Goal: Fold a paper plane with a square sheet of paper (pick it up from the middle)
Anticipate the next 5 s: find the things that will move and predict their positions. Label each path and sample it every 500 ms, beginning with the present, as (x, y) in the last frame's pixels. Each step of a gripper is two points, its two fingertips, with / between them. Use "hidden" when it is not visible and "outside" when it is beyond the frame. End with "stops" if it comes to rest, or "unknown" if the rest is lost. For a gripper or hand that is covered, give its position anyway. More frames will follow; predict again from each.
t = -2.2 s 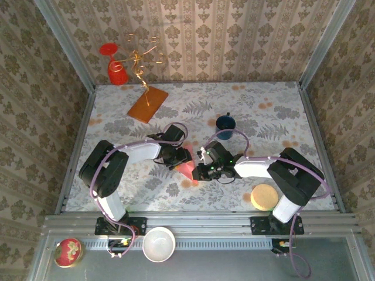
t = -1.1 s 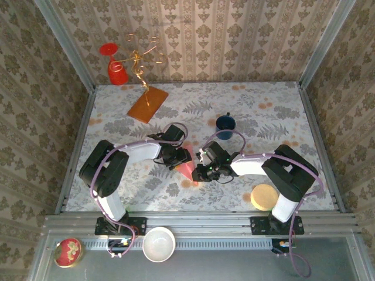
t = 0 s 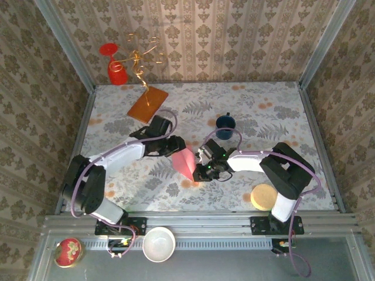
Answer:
robot's left gripper: (178, 151)/(184, 148) (190, 158)/(193, 157) (189, 159)/(191, 158) (188, 160)/(189, 159) (187, 161)/(188, 161) (188, 161)/(189, 160) (188, 161)/(189, 160) (188, 159)/(189, 159) (187, 161)/(188, 161) (175, 147)/(176, 146) (171, 141)/(173, 141)
robot's right gripper: (195, 180)/(197, 180) (195, 180)/(197, 180) (196, 179)/(196, 179) (195, 180)/(196, 180) (195, 179)/(197, 179) (192, 171)/(193, 171) (193, 172)/(193, 172) stops

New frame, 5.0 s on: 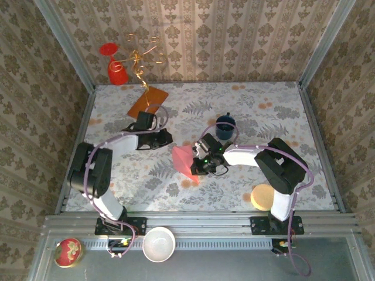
pink folded paper: (185, 163) (186, 163) (186, 163) (186, 163) (186, 163) (187, 163) (187, 163) (186, 162) (185, 162) (185, 161) (183, 152)
robot's left gripper: (171, 141)/(172, 141) (183, 155)/(184, 155) (183, 156)/(183, 156) (183, 156)/(183, 156) (183, 156)/(183, 156) (183, 156)/(183, 156) (183, 156)/(183, 156) (180, 149)/(184, 147) (160, 154)/(170, 147) (161, 154)/(170, 147) (160, 151)/(170, 142)
robot's right gripper: (194, 173)/(195, 173) (194, 173)/(195, 173) (195, 170)/(195, 170) (186, 164)/(186, 164) (189, 168)/(189, 168) (204, 182)/(204, 182) (198, 173)/(198, 173) (195, 157)/(199, 158) (190, 155)/(195, 155) (189, 157)/(192, 157) (188, 148)/(188, 148)

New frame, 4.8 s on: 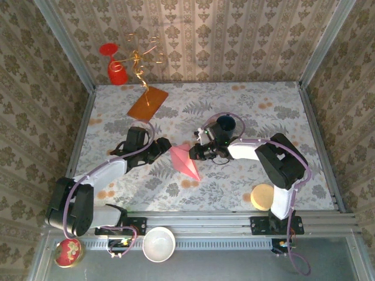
pink folded paper: (184, 161) (182, 138) (183, 134) (183, 131) (182, 128) (181, 127) (171, 139) (173, 144) (176, 149) (180, 155) (182, 155)
robot's left gripper: (161, 153)/(170, 146) (170, 143)/(178, 136) (182, 138)/(186, 136) (186, 134)/(188, 133) (186, 135)/(187, 135) (182, 136)/(183, 136) (177, 146)/(178, 146) (172, 152)/(173, 153) (175, 156)/(178, 159) (184, 156)/(190, 160) (186, 154)/(198, 156)
robot's right gripper: (189, 155)/(189, 155) (187, 133)/(187, 133) (187, 126)/(187, 126) (188, 123)/(189, 124) (190, 122)/(192, 125) (208, 121)/(215, 124) (220, 126)/(229, 129) (226, 127)/(235, 132) (228, 127)/(236, 132) stops

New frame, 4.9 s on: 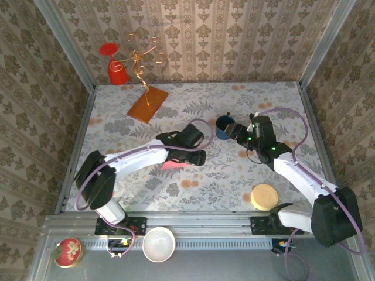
pink folded paper: (182, 155) (182, 155) (182, 155) (183, 156) (186, 157) (186, 157) (186, 157) (186, 157) (186, 157) (187, 157) (193, 155)
robot's left gripper: (190, 156)/(201, 159) (170, 157)/(182, 156) (171, 156)/(181, 153) (172, 159)/(180, 156) (175, 162)/(182, 158) (176, 162)/(183, 158) (176, 162)/(183, 157) (176, 162)/(183, 157) (176, 162)/(182, 157) (174, 163)/(182, 157) (182, 158)/(193, 160)
robot's right gripper: (229, 128)/(239, 133) (220, 130)/(229, 135) (212, 135)/(222, 140) (205, 142)/(214, 147) (196, 161)/(204, 166) (194, 164)/(200, 168) (190, 161)/(194, 164) (194, 161)/(197, 164) (194, 160)/(196, 162) (195, 160)/(196, 161) (203, 153)/(203, 154)

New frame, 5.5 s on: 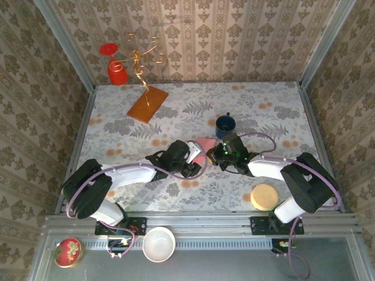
pink folded paper: (200, 152) (202, 153) (205, 155) (207, 156) (209, 157) (210, 158) (206, 158) (204, 158) (204, 157) (202, 156) (200, 153)
robot's left gripper: (191, 159)/(199, 166) (194, 161)/(199, 168) (196, 161)/(199, 166) (198, 163)/(199, 166) (199, 166)/(200, 168) (200, 168)/(200, 169) (200, 167)/(201, 167) (201, 167)/(203, 167) (202, 168)/(204, 168) (200, 165)/(203, 166) (198, 166)/(203, 168)
robot's right gripper: (207, 154)/(207, 155) (208, 154)/(208, 154) (208, 152)/(209, 154) (213, 150)/(219, 160) (222, 149)/(230, 158) (223, 153)/(232, 161) (214, 161)/(224, 167) (209, 158)/(219, 162) stops

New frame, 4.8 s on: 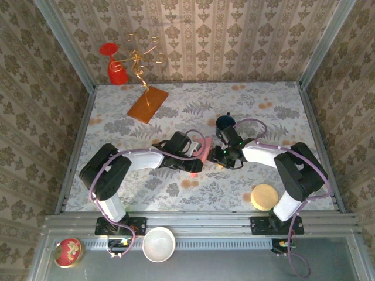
pink folded paper: (200, 153) (200, 154) (199, 154) (196, 153) (195, 153) (195, 153) (202, 150) (207, 149) (208, 151) (211, 151) (212, 150)
robot's left gripper: (197, 167)/(202, 168) (195, 159)/(201, 161) (194, 161)/(198, 161) (190, 161)/(194, 160) (190, 161)/(193, 160) (189, 162)/(192, 161) (194, 159)/(200, 161) (200, 161)/(206, 166) (202, 161)/(206, 166) (202, 165)/(204, 167) (201, 168)/(201, 169)
robot's right gripper: (211, 159)/(219, 162) (211, 158)/(219, 162) (210, 154)/(218, 158) (206, 155)/(213, 159) (203, 155)/(206, 158) (202, 154)/(202, 154) (208, 151)/(209, 151) (212, 153)/(212, 153) (212, 154)/(213, 154) (212, 154)/(213, 155) (214, 151)/(221, 160)

